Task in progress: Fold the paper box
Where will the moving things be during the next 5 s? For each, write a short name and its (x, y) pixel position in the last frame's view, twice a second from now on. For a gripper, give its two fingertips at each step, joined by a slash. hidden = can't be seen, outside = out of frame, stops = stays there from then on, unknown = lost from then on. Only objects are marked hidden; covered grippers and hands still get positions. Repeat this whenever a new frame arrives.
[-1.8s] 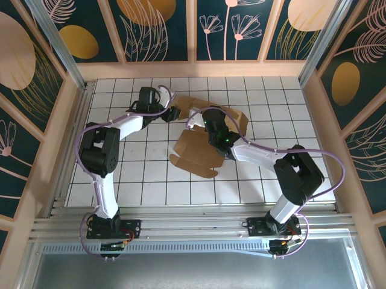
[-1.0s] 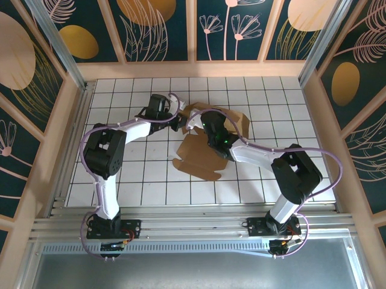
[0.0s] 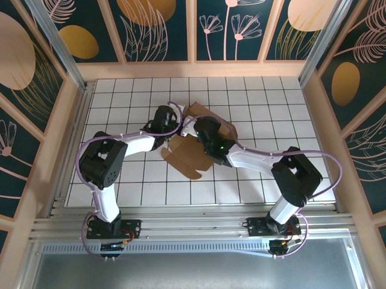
robot's left gripper: (189, 122)/(189, 122) (189, 120)/(189, 120) (189, 120)/(189, 120) (189, 119)/(190, 119) (188, 119)/(192, 121) (199, 124)/(203, 127) (200, 125)/(205, 130) (198, 127)/(205, 133) (172, 110)/(181, 117) (189, 117)/(192, 125) (201, 122)/(204, 131)
robot's right gripper: (205, 122)/(207, 118) (191, 121)/(202, 109) (214, 99)/(227, 100) (207, 116)/(216, 118) (206, 118)/(215, 120) stops

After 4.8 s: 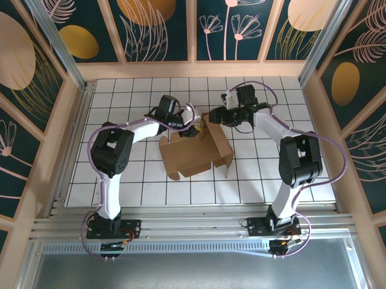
robot's left gripper: (198, 121)/(201, 130) (204, 122)/(206, 129) (210, 122)/(210, 122) (211, 121)/(211, 121) (211, 119)/(211, 119) (203, 117)/(211, 124) (185, 120)/(195, 126) (133, 127)/(156, 129) (133, 129)/(156, 130) (133, 129)/(155, 129) (146, 122)/(166, 120)
robot's right gripper: (208, 120)/(215, 121) (208, 120)/(215, 121) (208, 118)/(217, 120) (212, 122)/(221, 124) (214, 125)/(222, 127) (218, 116)/(232, 117) (212, 128)/(231, 124) (213, 135)/(226, 126) (222, 122)/(222, 121) (200, 113)/(200, 112) (195, 126)/(196, 117)

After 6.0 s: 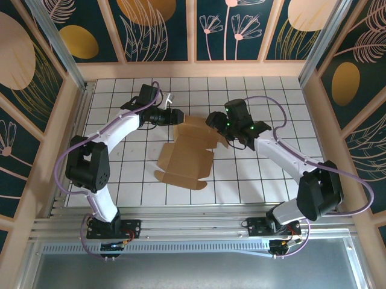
robot's right gripper: (210, 121)/(220, 128) (205, 122)/(215, 130) (204, 123)/(209, 127) (207, 123)/(218, 130) (217, 147)/(225, 153) (213, 141)/(221, 147) (206, 138)/(212, 142) (194, 140)/(200, 142) (197, 141)/(206, 141) (253, 117)/(263, 119) (226, 117)/(233, 117)

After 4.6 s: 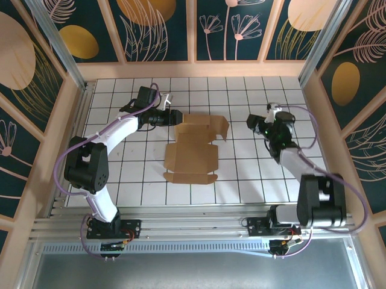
brown cardboard box: (194, 148) (192, 148) (190, 148) (189, 149) (188, 148) (187, 148) stops
robot's left gripper: (174, 120)/(182, 119) (174, 120)/(182, 119) (173, 120)/(182, 118) (167, 118)/(180, 117) (181, 143)/(186, 144) (205, 162)/(205, 162) (203, 166)/(203, 166) (205, 166)/(205, 166) (204, 165)/(205, 165) (191, 142)/(197, 142) (157, 95)/(163, 92)
robot's right gripper: (250, 116)/(258, 118) (222, 119)/(229, 119) (213, 124)/(218, 125) (221, 130)/(227, 130) (217, 131)/(223, 132) (214, 132)/(220, 133) (214, 133)/(219, 134) (212, 134)/(217, 136) (210, 144)/(216, 147) (210, 142)/(216, 144) (210, 138)/(216, 140)

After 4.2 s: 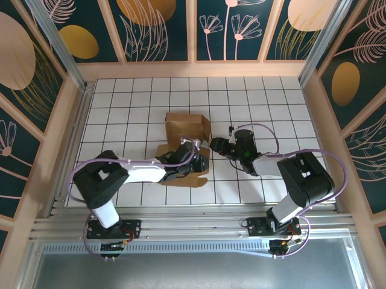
brown cardboard box: (185, 149) (185, 149) (185, 150) (185, 151) (185, 153) (185, 155) (180, 158) (177, 159) (177, 160) (184, 160) (192, 158)
robot's left gripper: (203, 162)/(208, 162) (152, 105)/(160, 102) (164, 111)/(172, 106) (168, 117)/(174, 114) (170, 120)/(175, 117) (170, 121)/(175, 118) (169, 121)/(174, 118) (170, 122)/(174, 119) (167, 126)/(174, 122) (168, 128)/(174, 124) (171, 131)/(177, 127)
robot's right gripper: (211, 143)/(216, 145) (210, 141)/(216, 143) (210, 136)/(216, 138) (211, 134)/(218, 136) (218, 125)/(225, 127) (206, 135)/(214, 137) (206, 139)/(216, 136) (205, 155)/(215, 150) (195, 152)/(205, 147) (196, 143)/(206, 141) (204, 136)/(207, 135)

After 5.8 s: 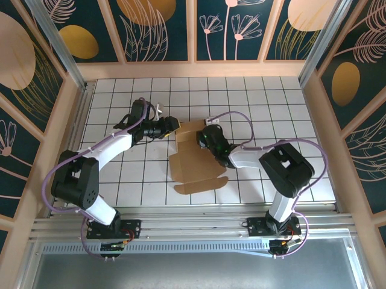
brown cardboard box: (197, 156) (199, 159) (212, 160) (253, 145) (241, 136) (241, 136) (241, 136) (216, 129) (190, 124) stops
robot's left gripper: (174, 130)/(180, 126) (176, 130)/(182, 126) (170, 121)/(181, 116) (150, 108)/(164, 108) (147, 118)/(162, 118) (171, 120)/(182, 131) (180, 140)/(188, 162) (164, 130)/(181, 146) (147, 128)/(170, 129) (150, 129)/(169, 126) (154, 131)/(172, 128)
robot's right gripper: (200, 133)/(209, 132) (208, 139)/(214, 138) (215, 130)/(216, 130) (226, 125)/(226, 124) (211, 145)/(205, 124) (226, 144)/(241, 148) (232, 161)/(239, 171) (221, 143)/(223, 143) (204, 141)/(213, 139) (211, 71)/(225, 67) (196, 92)/(204, 88)

